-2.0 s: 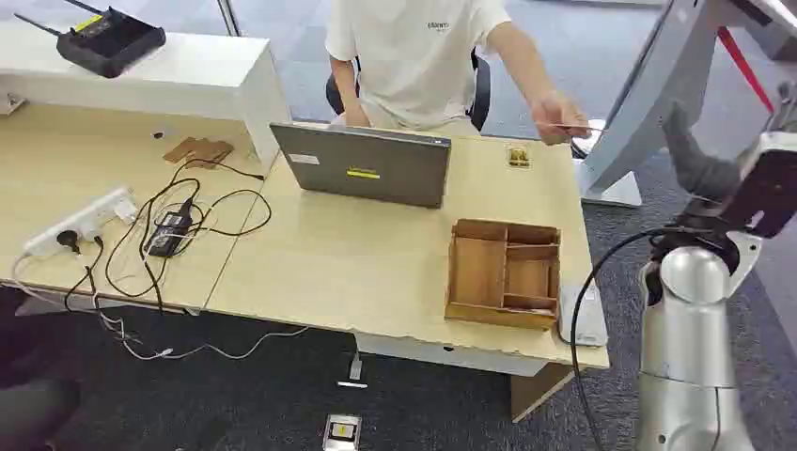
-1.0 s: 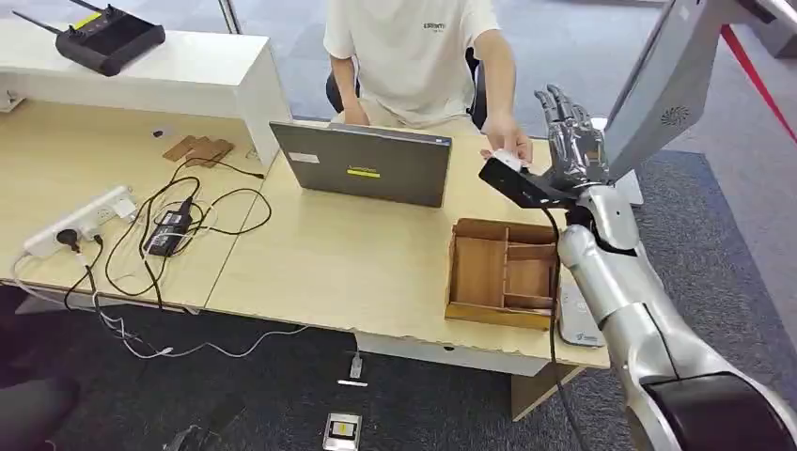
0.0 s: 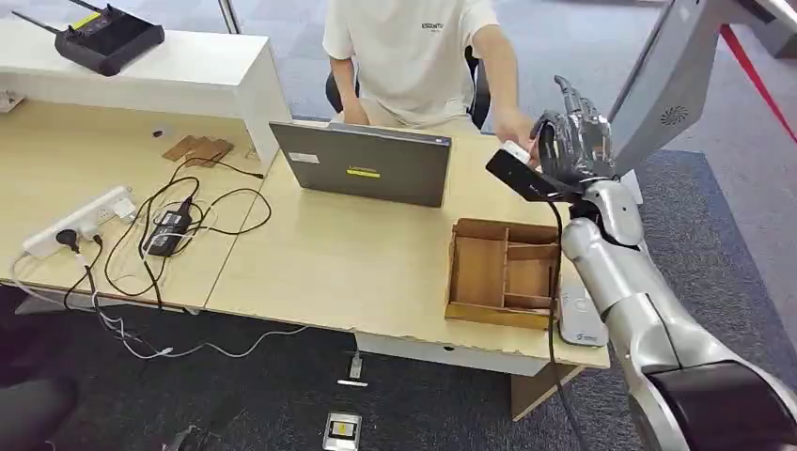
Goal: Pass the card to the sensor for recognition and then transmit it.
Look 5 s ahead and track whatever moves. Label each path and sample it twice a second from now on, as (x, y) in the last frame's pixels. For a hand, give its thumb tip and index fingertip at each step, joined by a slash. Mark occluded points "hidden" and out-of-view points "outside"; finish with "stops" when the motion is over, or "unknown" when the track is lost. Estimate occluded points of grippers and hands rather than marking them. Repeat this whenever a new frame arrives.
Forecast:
white ID card: (533, 148) (552, 147) hidden hidden hidden hidden hidden (593, 259) (592, 267) (584, 273) (574, 281)
right robot hand: (538, 143)/(532, 135) (555, 147)/(549, 142) (609, 158)/(605, 152) (616, 179)/(613, 172) (615, 205)/(613, 197) (614, 233)/(615, 223) (610, 250)/(613, 240) (608, 260)/(609, 252) (604, 268)/(605, 259) (595, 272)/(596, 263) (582, 277)/(582, 267)
human hand on the left: (369, 126)/(362, 136) (369, 126)/(362, 136) (369, 126)/(363, 136) (390, 120)/(385, 129) (398, 120)/(392, 128) stops
human hand on the right: (511, 145)/(530, 152) (520, 149)/(544, 148) (530, 148)/(551, 148) (427, 123)/(429, 130) (404, 118)/(401, 127) stops

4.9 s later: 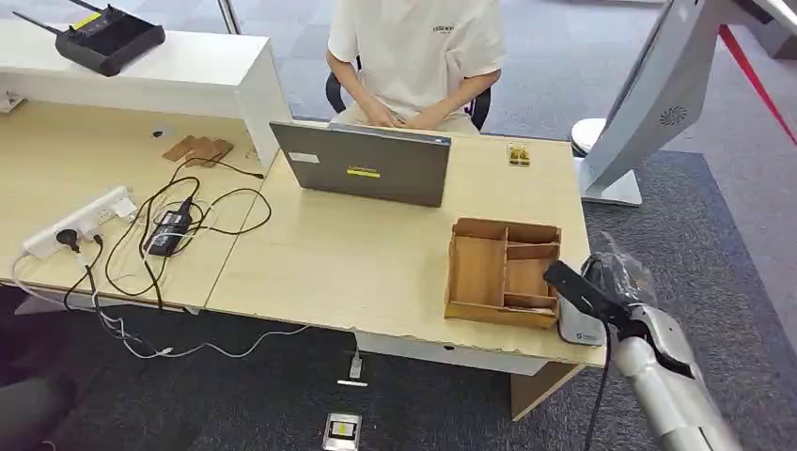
white ID card: (575, 280) (569, 283) (577, 279) (582, 277) hidden hidden hidden hidden (614, 147) (560, 146) (522, 145)
right robot hand: (584, 277)/(584, 267) (574, 280)/(575, 270) (584, 276)/(585, 267) (592, 276)/(593, 267) (596, 281)/(598, 273) (602, 276)/(604, 267) (614, 229)/(614, 221) (627, 183)/(625, 174) (627, 145)/(623, 137) (572, 144)/(570, 135) (533, 143)/(532, 131)
human hand on the right: (408, 121)/(405, 128) (408, 121)/(405, 128) (408, 121)/(405, 128) (427, 128)/(425, 135) (472, 145)/(476, 153) (514, 157)/(522, 167) (542, 152)/(551, 169) (571, 146)/(579, 172) (585, 142)/(593, 172) (543, 145)/(550, 167) (513, 143)/(522, 158)

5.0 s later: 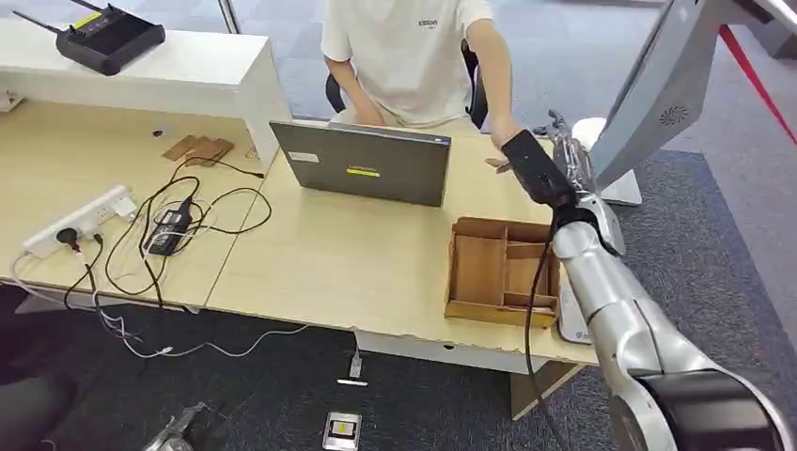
white ID card: (522, 145) (488, 149) (469, 151) (463, 148) stops
right robot hand: (533, 143)/(532, 131) (524, 115)/(557, 69) (516, 126)/(564, 57) (502, 200)/(536, 120) (496, 232)/(515, 148) (490, 260)/(498, 178) (485, 284)/(482, 204) (481, 294)/(472, 215) (479, 305)/(462, 228) (495, 305)/(483, 232) (507, 307)/(498, 236)
left robot hand: (209, 426)/(203, 405) (205, 428)/(195, 409) (192, 436)/(182, 420) (173, 448)/(164, 434) (167, 448)/(157, 434) (163, 444)/(154, 429) (159, 440)/(151, 423) (159, 435)/(151, 417) (159, 431)/(150, 413) (154, 434)/(146, 416) (151, 435)/(143, 417)
human hand on the right: (513, 143)/(522, 158) (483, 142)/(491, 150) (460, 138)/(472, 145) (444, 123)/(458, 136) (434, 116)/(442, 123) (419, 119)/(421, 126) (407, 121)/(405, 128) stops

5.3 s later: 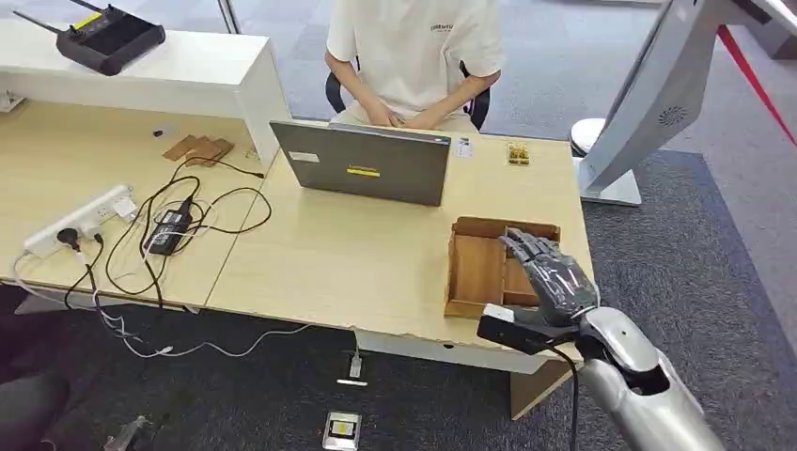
right robot hand: (512, 310)/(501, 238) (516, 326)/(496, 249) (510, 323)/(491, 249) (503, 319)/(487, 247) (506, 321)/(490, 250) (524, 322)/(510, 253) (534, 324)/(523, 256) (532, 326)/(520, 257) (531, 332)/(517, 261) (528, 337)/(513, 265) (521, 340)/(507, 268)
left robot hand: (151, 435)/(142, 417) (149, 435)/(141, 416) (148, 430)/(138, 412) (145, 421)/(135, 402) (142, 414)/(132, 394) (140, 416)/(129, 396) (138, 417)/(127, 399) (136, 419)/(125, 400) (130, 423)/(118, 404) stops

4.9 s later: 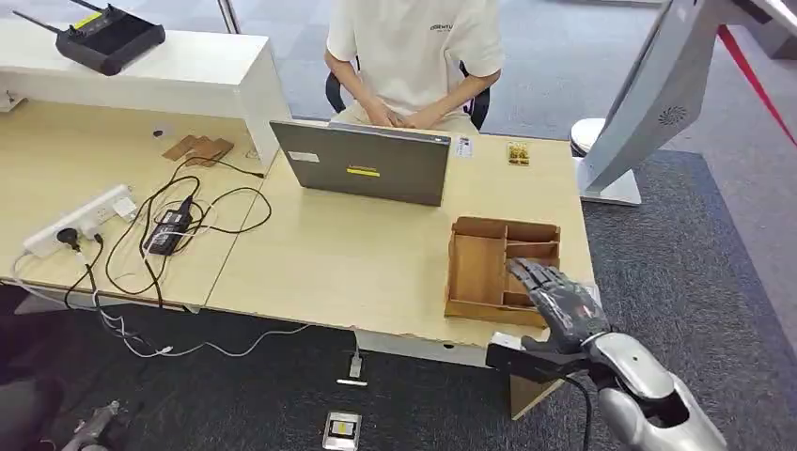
right robot hand: (523, 340)/(509, 268) (512, 340)/(498, 268) (502, 323)/(495, 251) (500, 321)/(491, 253) (507, 316)/(497, 250) (518, 310)/(507, 246) (525, 316)/(516, 251) (518, 336)/(504, 271) (513, 348)/(496, 283) (516, 342)/(499, 279) (520, 337)/(504, 273)

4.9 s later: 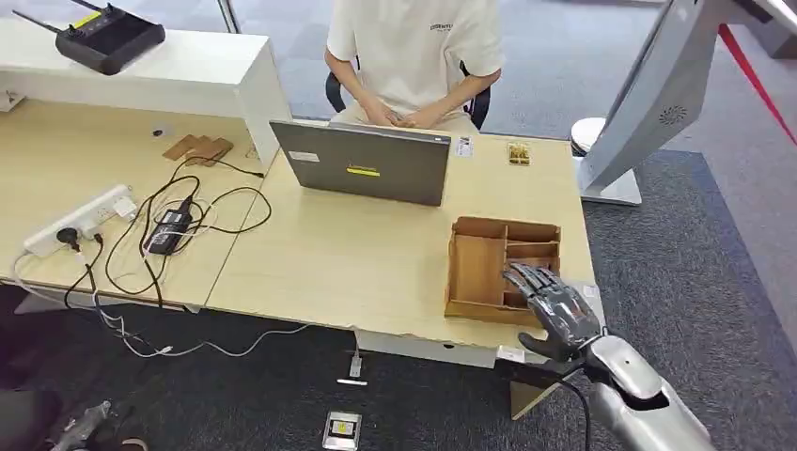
tan card: (530, 309) (530, 309) (530, 309) (530, 309) (529, 308) (526, 307) (531, 256) (511, 234) (486, 179) (478, 176) (474, 188)
right robot hand: (519, 336)/(503, 273) (522, 339)/(506, 274) (519, 336)/(504, 274) (518, 326)/(510, 284) (518, 315)/(513, 293) (521, 305)/(514, 301) (543, 241)/(532, 240) (527, 211)/(516, 208) (498, 155)/(488, 152) (516, 148)/(515, 125) (546, 156)/(556, 107)
left robot hand: (120, 422)/(107, 404) (120, 422)/(108, 404) (121, 422)/(110, 404) (121, 421)/(110, 403) (122, 420)/(110, 401) (123, 418)/(112, 399) (126, 417)/(116, 398) (137, 412)/(128, 391) (158, 393)/(156, 368) (164, 390)/(163, 364) (165, 392)/(163, 366)
human hand on the right: (403, 120)/(400, 127) (403, 120)/(400, 127) (403, 120)/(400, 127) (403, 120)/(400, 127) (403, 120)/(400, 127) (403, 120)/(400, 127) (426, 95)/(426, 104) (479, 150)/(486, 176) (476, 162)/(485, 182) (471, 170)/(479, 186) (470, 182)/(476, 197)

